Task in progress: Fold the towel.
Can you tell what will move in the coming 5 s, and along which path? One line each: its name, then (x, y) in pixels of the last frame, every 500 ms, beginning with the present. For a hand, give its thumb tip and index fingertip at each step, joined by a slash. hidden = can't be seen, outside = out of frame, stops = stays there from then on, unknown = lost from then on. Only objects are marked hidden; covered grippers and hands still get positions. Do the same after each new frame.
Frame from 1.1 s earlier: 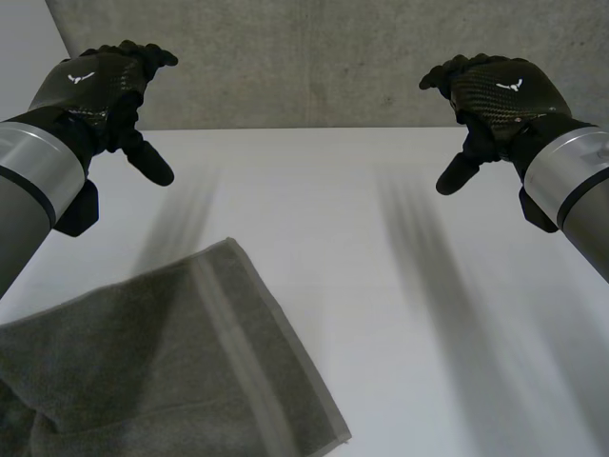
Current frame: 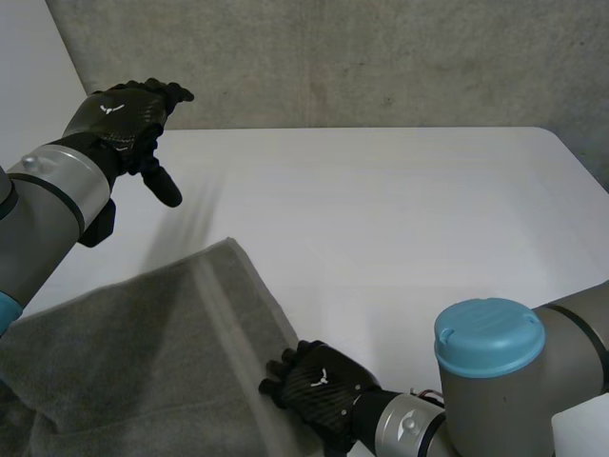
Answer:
gray towel: (157, 369) (157, 369) (155, 365) (169, 359) (241, 338) (277, 330) (305, 323) stops
left robot hand: (176, 201)/(190, 96) (176, 201)/(190, 96) (176, 201)/(190, 96) (183, 208)/(199, 106) (216, 246)/(243, 154) (233, 360)/(273, 266) (257, 452)/(309, 359) (300, 455)/(358, 374) (326, 455)/(382, 383) (324, 455)/(381, 387) (304, 451)/(346, 358)
right robot hand: (332, 455)/(263, 387) (320, 435)/(258, 362) (312, 388)/(269, 340) (332, 357)/(303, 326) (464, 238)/(451, 203) (498, 233)/(485, 199) (523, 231)/(511, 197) (518, 238)/(505, 204) (516, 242)/(504, 207) (515, 244)/(502, 208) (511, 246)/(499, 210)

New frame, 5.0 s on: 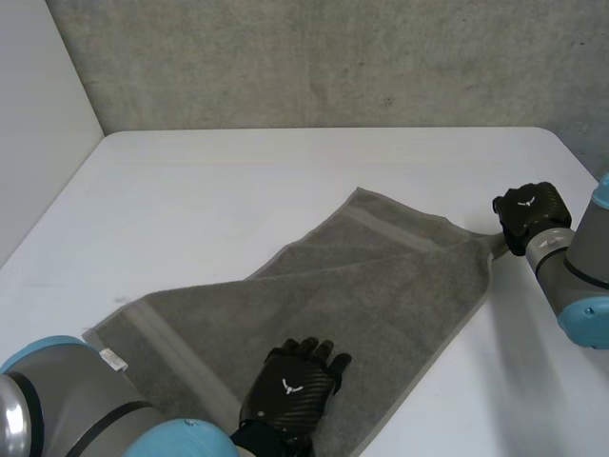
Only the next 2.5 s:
gray towel: (305, 324) (305, 323) (304, 321) (303, 296) (307, 269) (310, 80)
left robot hand: (304, 451)/(346, 358) (308, 444)/(349, 358) (305, 432)/(338, 356) (243, 349)/(260, 296) (195, 288)/(204, 248) (165, 46)/(175, 7)
right robot hand: (511, 246)/(499, 210) (510, 247)/(497, 212) (508, 249)/(496, 214) (506, 250)/(493, 215) (462, 253)/(441, 226) (499, 49)/(494, 9)

